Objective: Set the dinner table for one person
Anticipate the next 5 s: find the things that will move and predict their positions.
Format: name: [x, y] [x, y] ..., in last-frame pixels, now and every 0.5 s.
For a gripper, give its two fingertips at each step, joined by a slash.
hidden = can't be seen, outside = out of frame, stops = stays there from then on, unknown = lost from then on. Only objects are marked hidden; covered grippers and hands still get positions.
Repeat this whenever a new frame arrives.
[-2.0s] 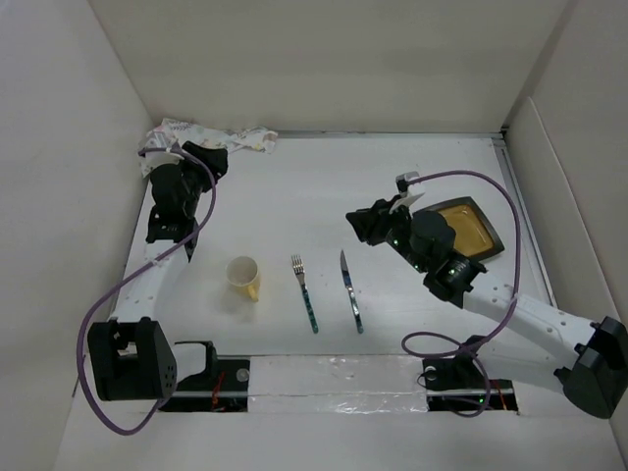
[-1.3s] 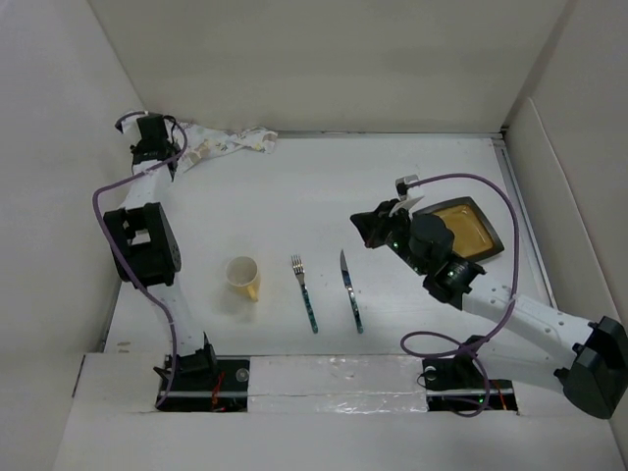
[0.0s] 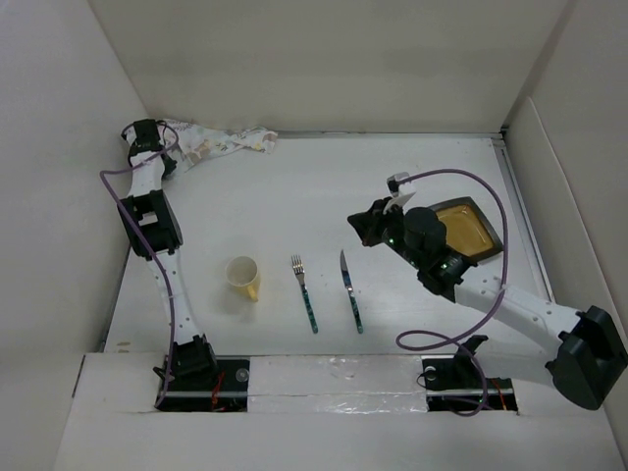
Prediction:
animal-print cloth placemat: [206, 142] [208, 147] [215, 171] [219, 201] [238, 162] [308, 122] [295, 190] stops
robot's left gripper: [165, 177]/[169, 174] [189, 177]/[190, 176] [191, 134]/[192, 133] [201, 137]/[202, 135] [264, 39]/[265, 38] [220, 72]/[221, 72] [245, 143]/[246, 142] [237, 137]/[238, 137] stops
robot's right gripper: [348, 216]/[348, 216] [353, 211]/[353, 211] [363, 210]/[363, 210] [330, 223]/[345, 220] [316, 196]/[330, 193] [363, 172]/[378, 172] [369, 225]/[385, 226] [367, 208]/[382, 211] [368, 210]/[375, 211] [382, 207]/[382, 207] [374, 205]/[385, 207]

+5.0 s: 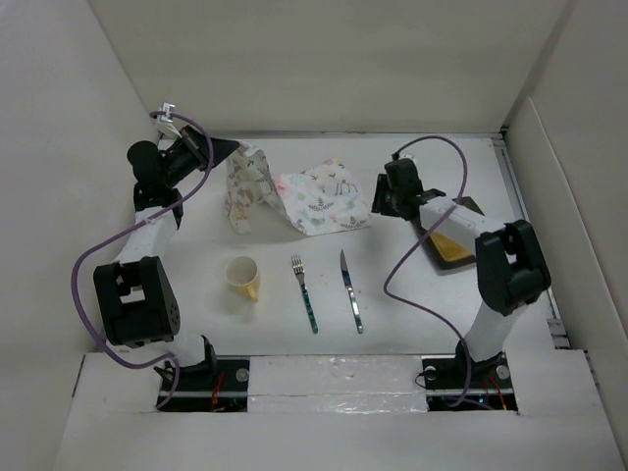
animal-print cloth placemat: [297, 193] [293, 195] [298, 197] [308, 195] [322, 188] [326, 197] [320, 122] [317, 188] [315, 201] [316, 206] [317, 214]
robot's left gripper: [237, 141]/[238, 141] [237, 149]/[238, 148] [237, 149]/[238, 148] [236, 152]/[237, 151] [229, 130]/[230, 129] [232, 133]/[232, 132] [224, 109]/[224, 109] [239, 196]/[239, 195] [220, 213]/[221, 211] [218, 227]/[220, 224] [205, 203]/[208, 197]
robot's right gripper: [374, 205]/[385, 207] [362, 222]/[373, 223] [366, 222]/[366, 222] [390, 185]/[390, 185] [432, 152]/[432, 152] [428, 113]/[428, 113] [422, 110]/[422, 110] [405, 219]/[405, 219] [414, 241]/[414, 241] [416, 247]/[416, 247] [411, 249]/[422, 254]

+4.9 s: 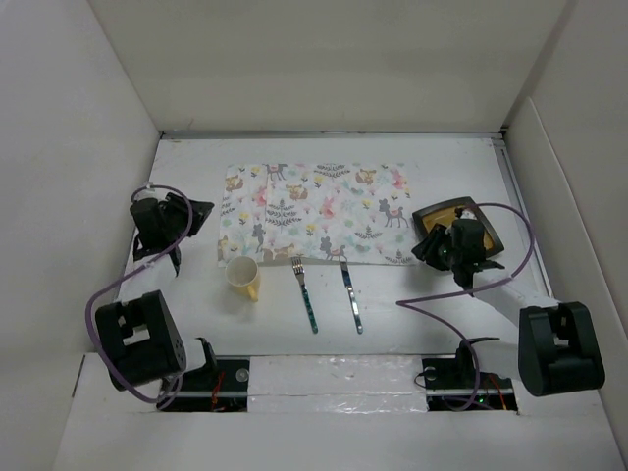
square amber plate with black rim: [457, 233] [457, 233] [457, 233] [453, 228] [427, 210] [364, 205] [314, 202] [310, 203] [314, 210] stops
robot's left gripper: [208, 208]/[211, 203] [205, 168]/[214, 164] [217, 213]/[230, 212] [217, 217]/[231, 215] [215, 217]/[233, 215] [212, 217]/[231, 214] [211, 217]/[230, 213] [209, 216]/[227, 213] [209, 216]/[227, 213] [210, 216]/[226, 213] [213, 215]/[218, 214]
robot's right gripper: [412, 250]/[420, 254] [438, 226]/[452, 236] [475, 246]/[484, 261] [467, 243]/[467, 245] [475, 208]/[475, 208] [380, 193]/[380, 193] [339, 195]/[339, 195] [339, 197]/[339, 197] [341, 201]/[344, 209] [354, 197]/[362, 205] [289, 263]/[301, 253]

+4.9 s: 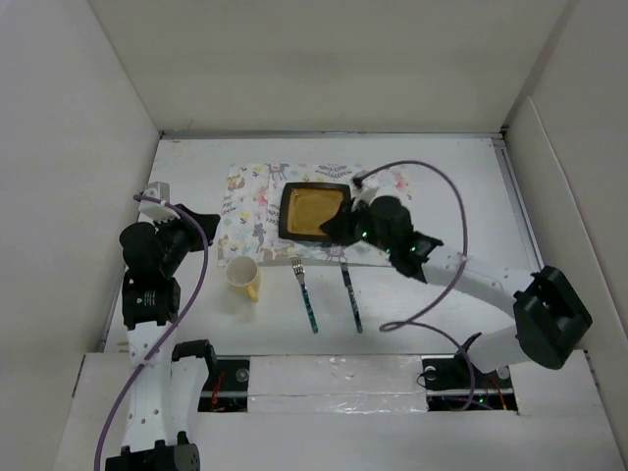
yellow mug: [243, 276] [243, 276] [255, 274] [312, 200] [399, 155] [395, 164] [391, 171] stops
green-handled knife: [351, 291] [351, 291] [351, 291] [351, 291] [351, 291] [351, 291] [351, 291] [351, 291] [351, 291] [351, 291] [351, 313]
robot's right gripper: [319, 226]/[323, 225] [250, 300]/[266, 284] [263, 289]/[265, 287] [313, 203]/[317, 202] [404, 162]/[407, 162] [397, 170]/[399, 170] [391, 175]/[396, 176] [394, 170]/[411, 175] [354, 265]/[364, 264] [352, 309]/[364, 306] [355, 326]/[355, 326]

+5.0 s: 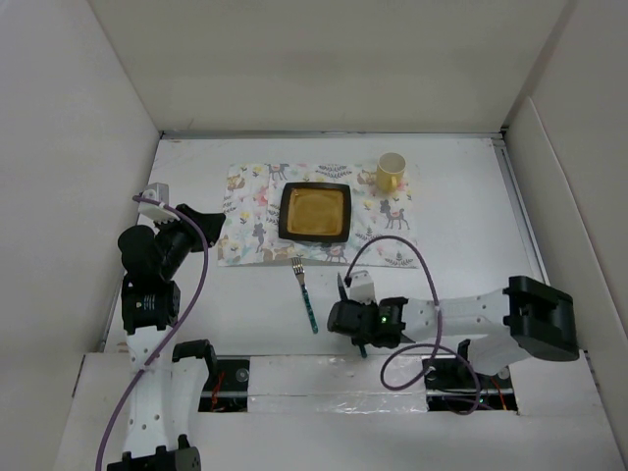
green-handled knife: [351, 315] [346, 273] [362, 232] [368, 215] [364, 220] stops
green-handled fork: [305, 293] [305, 293] [305, 293] [305, 293] [305, 293] [297, 297] [273, 315] [257, 220] [252, 207] [255, 214] [255, 215]
robot's left gripper: [215, 214]/[222, 213] [212, 214]/[222, 212] [211, 215]/[222, 212] [212, 215]/[222, 212] [211, 215]/[222, 212] [210, 214]/[221, 212] [202, 215]/[216, 210] [190, 218]/[205, 210] stops
robot's right gripper: [357, 331]/[357, 331] [360, 243]/[360, 243] [376, 217]/[377, 217] [368, 229]/[368, 229] [351, 235]/[351, 235] [301, 310]/[306, 308] [290, 339]/[290, 339] [256, 225]/[256, 225] [250, 218]/[250, 218] [257, 228]/[257, 228] [246, 222]/[268, 226]

